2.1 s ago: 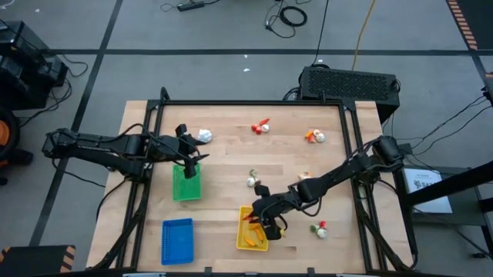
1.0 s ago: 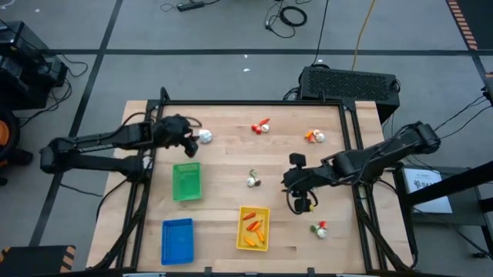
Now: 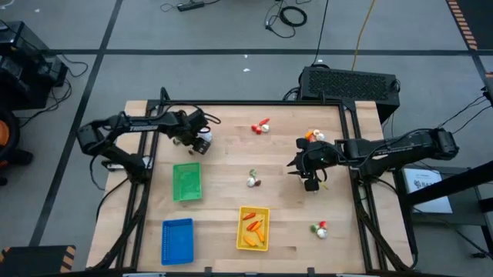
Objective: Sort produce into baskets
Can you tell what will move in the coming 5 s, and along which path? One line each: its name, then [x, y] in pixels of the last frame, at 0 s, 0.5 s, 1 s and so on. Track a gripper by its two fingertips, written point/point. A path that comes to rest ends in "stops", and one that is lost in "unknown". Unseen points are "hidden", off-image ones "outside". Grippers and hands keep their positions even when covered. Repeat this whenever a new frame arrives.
red chili pepper: hidden hidden hidden hidden hidden [239, 175] [239, 175] [240, 175] [243, 181] [252, 209] [252, 226]
robot's left gripper: [193, 142]/[200, 146] [193, 141]/[200, 145] [197, 143]/[198, 144] [203, 143]/[204, 144] [233, 169]/[233, 171] [241, 176]/[241, 178] [241, 175]/[241, 177] [241, 174]/[241, 176] [240, 172]/[239, 179] [233, 165]/[232, 174] [232, 164]/[232, 174]
robot's right gripper: [288, 173]/[287, 167] [289, 173]/[288, 167] [288, 173]/[288, 167] [280, 172]/[280, 167] [255, 174]/[254, 167] [242, 179]/[241, 168] [243, 179]/[243, 170] [243, 175]/[243, 173] [245, 176]/[245, 176] [253, 208]/[253, 208] [252, 224]/[252, 224]

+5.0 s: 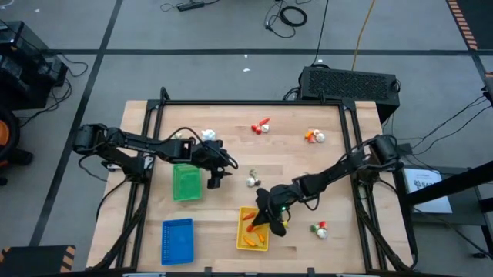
orange pepper: [309, 134] [309, 134] [309, 134] [309, 134] hidden [309, 135] [310, 136] [319, 134] [329, 134] [333, 136] [333, 136]
red-capped mushroom: [312, 138] [312, 138] [312, 138] [312, 138] [312, 138] [312, 139] [312, 141] [319, 149] [326, 161] [322, 166] [319, 166]
red-capped mushroom: [317, 132] [317, 132] [317, 132] [317, 132] hidden [317, 132] [318, 133] [329, 133] [338, 132] stops
robot's right gripper: [252, 224]/[252, 224] [252, 222]/[251, 218] [255, 211]/[254, 206] [281, 150]/[282, 145] [303, 133]/[308, 130] [297, 134]/[308, 127] [304, 141]/[314, 135] [304, 138]/[310, 134] [302, 136]/[304, 134] [316, 131]/[321, 126] [329, 137]/[334, 131]

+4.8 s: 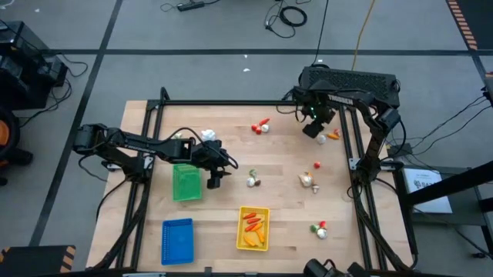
orange pepper: [333, 136] [333, 136] [332, 137] [330, 138] hidden hidden hidden [261, 235] stops
red-capped mushroom: [317, 165] [324, 168] [329, 164] [320, 167] [326, 166] [328, 165] [325, 167] [324, 168] hidden hidden [328, 165]
robot's right gripper: [325, 132]/[330, 126] [334, 139]/[338, 132] [330, 141]/[333, 134] [330, 138]/[331, 137] [326, 130]/[326, 129] [287, 153]/[287, 152] [263, 216]/[262, 215] [259, 234]/[258, 232] [258, 231]/[255, 226] [272, 206]/[272, 200] [304, 173]/[307, 167]

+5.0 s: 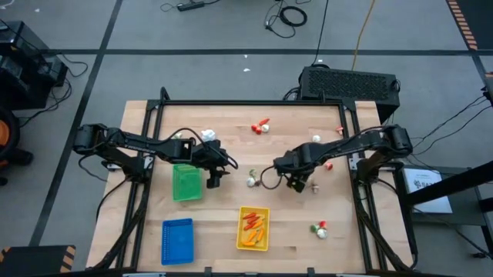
orange pepper: hidden hidden hidden hidden hidden hidden hidden [250, 214] [249, 222] [250, 224] [252, 226]
robot's right gripper: [304, 173]/[307, 167] [310, 171]/[316, 166] [309, 178]/[317, 171] [307, 180]/[315, 173] [307, 179]/[312, 175] [307, 176]/[307, 176] [284, 166]/[284, 165] [255, 202]/[255, 201] [245, 227]/[244, 226] [246, 227]/[244, 222] [252, 194]/[251, 188]

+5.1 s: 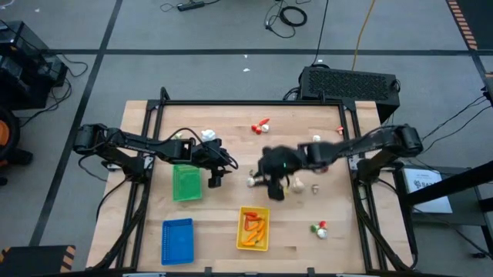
red chili pepper: [264, 122] [264, 122] [264, 122] [264, 122] [264, 123] hidden hidden hidden [260, 188] [256, 214] [253, 222]
robot's left gripper: [232, 162]/[231, 171] [232, 161]/[232, 170] [231, 156]/[232, 166] [234, 151]/[236, 161] [234, 145]/[236, 154] [235, 143]/[237, 152] [233, 144]/[235, 153] [217, 151]/[219, 160] [214, 149]/[217, 158] [218, 150]/[220, 159] [218, 150]/[220, 159]
robot's right gripper: [255, 182]/[254, 176] [262, 130]/[265, 123] [268, 123]/[267, 117] [267, 125]/[265, 119] [265, 127]/[263, 122] [262, 123]/[262, 122] [264, 121]/[264, 120] [266, 146]/[266, 146] [260, 193]/[259, 192] [253, 217]/[252, 216] [250, 226]/[249, 225]

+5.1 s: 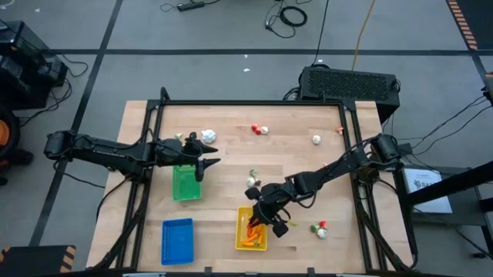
robot's left gripper: [218, 151]/[220, 160] [217, 152]/[219, 161] [216, 146]/[219, 155] [222, 143]/[224, 152] [246, 169]/[244, 178] [253, 174]/[251, 183] [251, 177]/[250, 186] [251, 177]/[250, 184] [251, 176]/[250, 181] [253, 176]/[253, 182] [255, 176]/[254, 183]
robot's right gripper: [250, 227]/[249, 225] [251, 226]/[248, 222] [258, 216]/[255, 211] [274, 184]/[274, 181] [282, 178]/[282, 175] stops

